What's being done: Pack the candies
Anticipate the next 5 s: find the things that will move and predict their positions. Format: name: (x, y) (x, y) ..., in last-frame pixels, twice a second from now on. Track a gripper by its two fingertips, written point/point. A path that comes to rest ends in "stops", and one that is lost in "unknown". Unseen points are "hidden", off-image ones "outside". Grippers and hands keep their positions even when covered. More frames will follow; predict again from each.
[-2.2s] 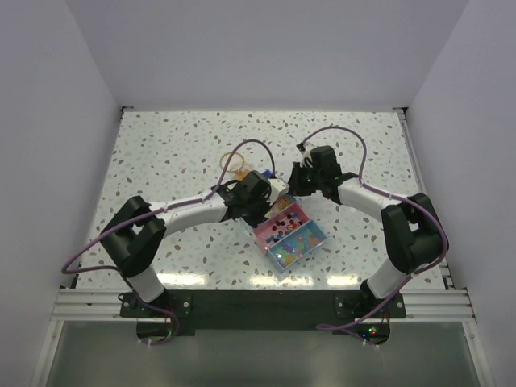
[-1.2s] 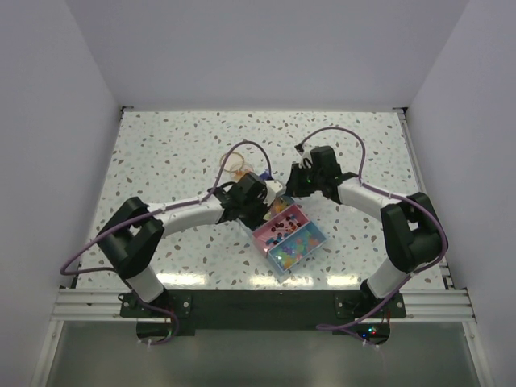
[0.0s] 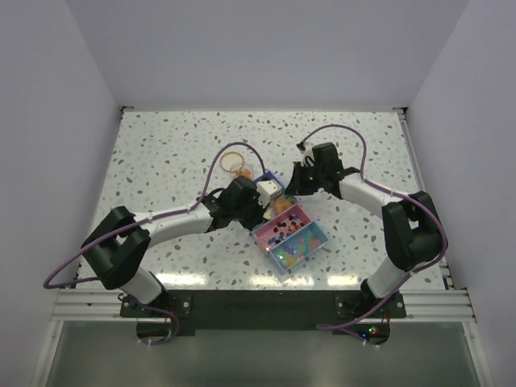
metal scoop: (272, 210) (275, 213) (274, 213) (274, 213) (270, 214) (265, 207) (252, 188) (236, 174) (233, 173) (234, 171) (238, 172)
robot's left gripper: (260, 219)/(262, 221) (264, 221)/(265, 223) (264, 220)/(265, 222) (261, 221)/(262, 223) (255, 224)/(257, 226) (255, 219)/(256, 221) (237, 193)/(239, 195) (220, 186)/(222, 188) (216, 182)/(218, 184) stops
robot's right gripper: (287, 192)/(288, 192) (288, 202)/(297, 202) (285, 193)/(301, 193) (286, 195)/(303, 195) (286, 194)/(303, 193) (289, 184)/(306, 183) (294, 175)/(312, 172) (298, 177)/(317, 174) stops

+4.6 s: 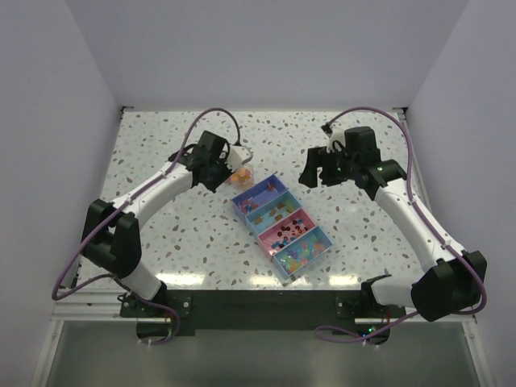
metal scoop: (235, 171) (239, 173) (242, 177) (244, 181) (244, 182) (234, 179) (225, 180) (197, 182) (169, 184) (160, 189) hidden
robot's left gripper: (216, 182)/(218, 184) (215, 182)/(217, 184) (215, 181)/(216, 184) (212, 181)/(213, 183) (209, 180)/(211, 183) (207, 180)/(209, 183) (204, 190)/(206, 192) (194, 197)/(196, 198) (159, 200)/(162, 200) (154, 201)/(167, 198) (153, 184)/(176, 184)
robot's right gripper: (300, 179)/(319, 175) (301, 179)/(320, 175) (302, 179)/(321, 174) (302, 179)/(321, 174) (302, 179)/(321, 174) (301, 179)/(320, 175) (300, 183)/(317, 180) (300, 185)/(317, 182) (302, 189)/(318, 186) (304, 203)/(321, 201) (298, 214)/(317, 215)

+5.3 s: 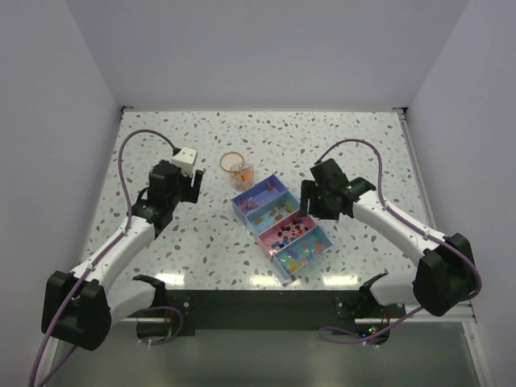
four-compartment candy tray: (282, 226) (281, 226) (281, 226) (291, 223) (321, 202) (339, 178) (341, 162) stops
robot's left gripper: (174, 179)/(195, 185) (178, 184)/(200, 191) (182, 181)/(204, 190) (182, 181)/(204, 190) (181, 181)/(203, 190) (186, 184)/(207, 194) (202, 172)/(222, 181) (224, 161)/(238, 167) (233, 168)/(236, 169) (226, 169)/(232, 172) (223, 165)/(230, 168)
robot's right gripper: (300, 214)/(319, 216) (289, 214)/(305, 216) (282, 214)/(295, 218) (292, 213)/(296, 214) (334, 193)/(335, 194) (346, 151)/(347, 152) (337, 137)/(352, 139) (328, 159)/(349, 162) (326, 172)/(347, 175) stops

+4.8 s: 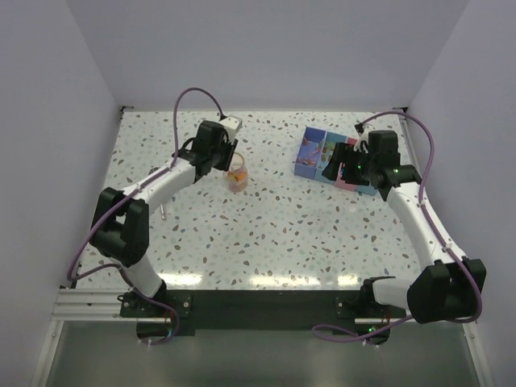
clear candy jar: (236, 179) (239, 179) (252, 191) (279, 225) stops
robot's left gripper: (222, 158)/(230, 161) (225, 172)/(229, 174) (243, 181)/(243, 181) (273, 210)/(276, 214) (248, 179)/(263, 191) (232, 162)/(245, 168) (239, 164)/(244, 166) (245, 168)/(245, 168) (248, 154)/(248, 154) (239, 162)/(239, 162) (236, 162)/(236, 161)
robot's right gripper: (324, 173)/(344, 175) (323, 175)/(343, 177) (322, 175)/(342, 177) (322, 176)/(342, 178) (322, 176)/(342, 179) (320, 178)/(339, 180) (319, 179)/(339, 181) (308, 178)/(328, 181) (270, 177)/(287, 174) (255, 165)/(263, 163) (248, 170)/(253, 166)

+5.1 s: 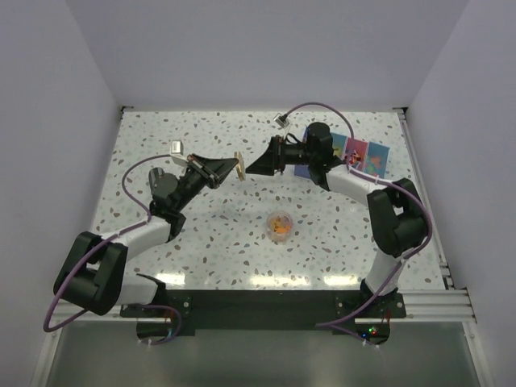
round gold lid: (239, 166) (240, 166) (240, 165) (240, 164) (242, 166) (252, 176) (275, 209) (283, 220) stops
robot's left gripper: (236, 160)/(236, 160) (237, 159)/(237, 159) (237, 158)/(237, 158) (237, 158)/(237, 158) (237, 159)/(237, 158) (229, 159)/(233, 150) (173, 163)/(201, 162) (153, 184)/(183, 182) stops
robot's right gripper: (247, 170)/(251, 166) (242, 166)/(246, 161) (240, 164)/(243, 158) (238, 170)/(241, 163) (238, 171)/(241, 164) (248, 183)/(257, 174) (274, 220)/(291, 204) (275, 230)/(290, 210) (272, 230)/(287, 210) (275, 231)/(291, 212) (275, 225)/(291, 208)

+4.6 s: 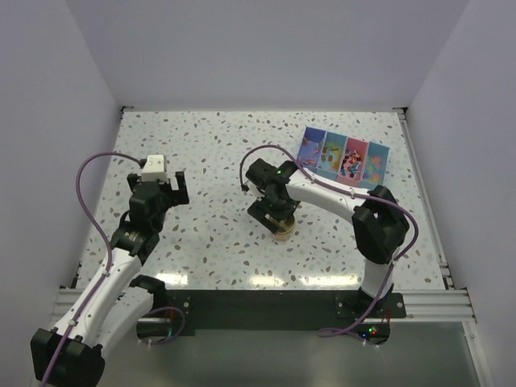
robot's left gripper: (151, 184)/(182, 182) (152, 184)/(182, 182) (152, 184)/(183, 183) (153, 184)/(183, 183) (153, 184)/(183, 183) (153, 184)/(183, 183) (153, 183)/(183, 183) (152, 183)/(183, 182) (156, 182)/(186, 182) (189, 183)/(217, 192) (237, 219)/(258, 237)
robot's right gripper: (275, 231)/(291, 212) (275, 225)/(292, 208) (276, 229)/(293, 213) (275, 230)/(292, 213) (275, 230)/(292, 214) (274, 230)/(292, 215) (275, 228)/(294, 214) (275, 225)/(295, 213) (273, 222)/(298, 213) (276, 204)/(303, 196) (293, 194)/(314, 192)

